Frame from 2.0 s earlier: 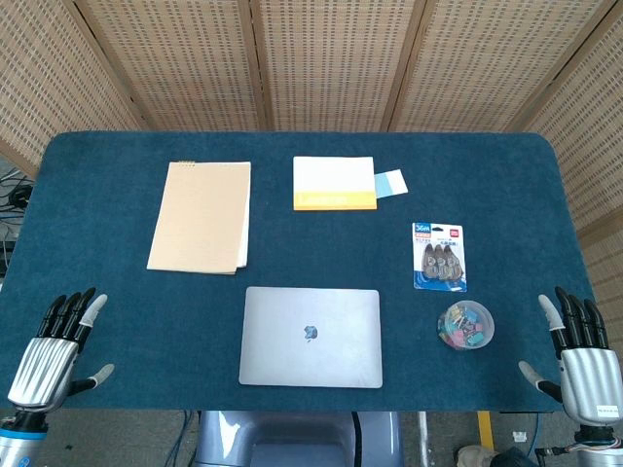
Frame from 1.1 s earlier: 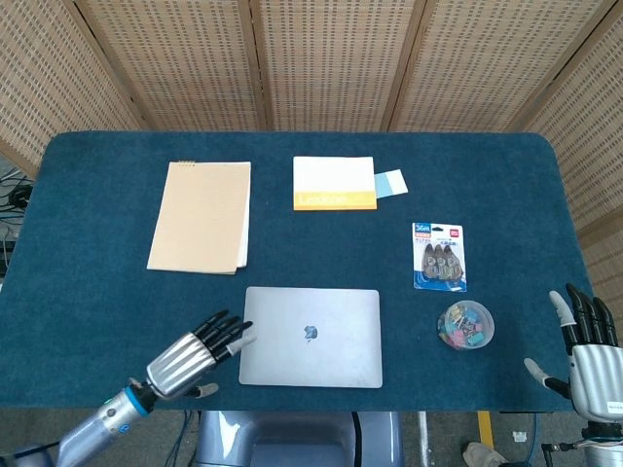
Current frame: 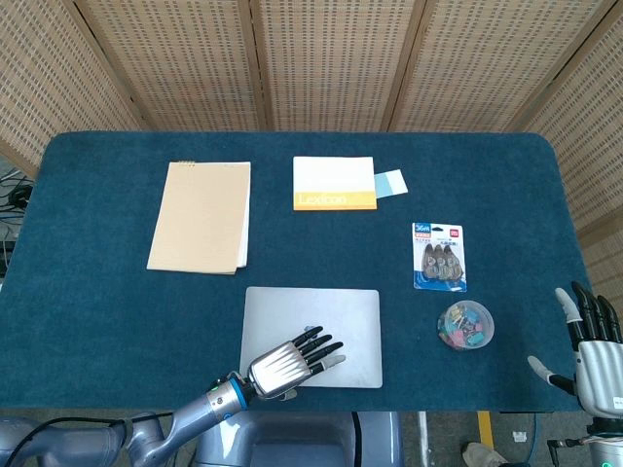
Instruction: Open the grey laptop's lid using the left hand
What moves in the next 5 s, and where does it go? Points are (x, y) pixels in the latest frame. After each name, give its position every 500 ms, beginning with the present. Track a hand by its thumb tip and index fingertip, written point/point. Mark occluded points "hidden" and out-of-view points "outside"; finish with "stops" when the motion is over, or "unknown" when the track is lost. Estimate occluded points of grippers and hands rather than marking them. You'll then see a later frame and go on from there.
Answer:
grey laptop: (311, 337) (311, 337) (311, 337) (311, 335) (315, 327) (318, 311) (316, 297) stops
left robot hand: (296, 393)/(345, 357) (301, 391)/(349, 355) (304, 390)/(353, 354) (308, 387)/(355, 352) (313, 378)/(354, 349) (315, 357)/(353, 333) (313, 328)/(346, 295) (319, 323)/(351, 291) (321, 312)/(353, 278) (322, 307)/(354, 271) (321, 305)/(353, 268)
right robot hand: (530, 358)/(558, 290) (531, 357)/(561, 289) (531, 357)/(560, 289) (531, 358)/(561, 289) (531, 359)/(562, 289) (532, 359)/(562, 290) (529, 360)/(556, 291) (502, 356)/(503, 297) (472, 350)/(445, 321) (438, 359)/(410, 340) (411, 362)/(385, 348)

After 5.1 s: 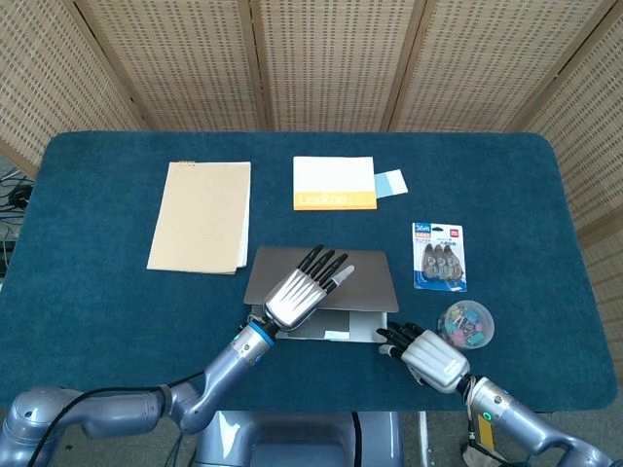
grey laptop: (320, 294) (320, 294) (320, 294) (320, 293) (320, 294) (320, 282) (321, 272) stops
left robot hand: (321, 305)/(352, 268) (322, 303)/(355, 265) (322, 300)/(356, 262) (328, 284)/(361, 246) (320, 255)/(349, 219) (305, 230)/(329, 193) (304, 213)/(326, 173) (298, 202)/(317, 160) (296, 203)/(315, 161) (281, 214)/(308, 171) (210, 236)/(219, 161)
right robot hand: (406, 363)/(381, 349) (384, 350)/(362, 331) (384, 343)/(362, 327) (381, 347)/(360, 333) (378, 350)/(355, 340) (374, 348)/(351, 338) (373, 348)/(351, 341) (373, 348)/(351, 341) (373, 348)/(350, 339) (380, 341)/(351, 324) (477, 342)/(445, 287)

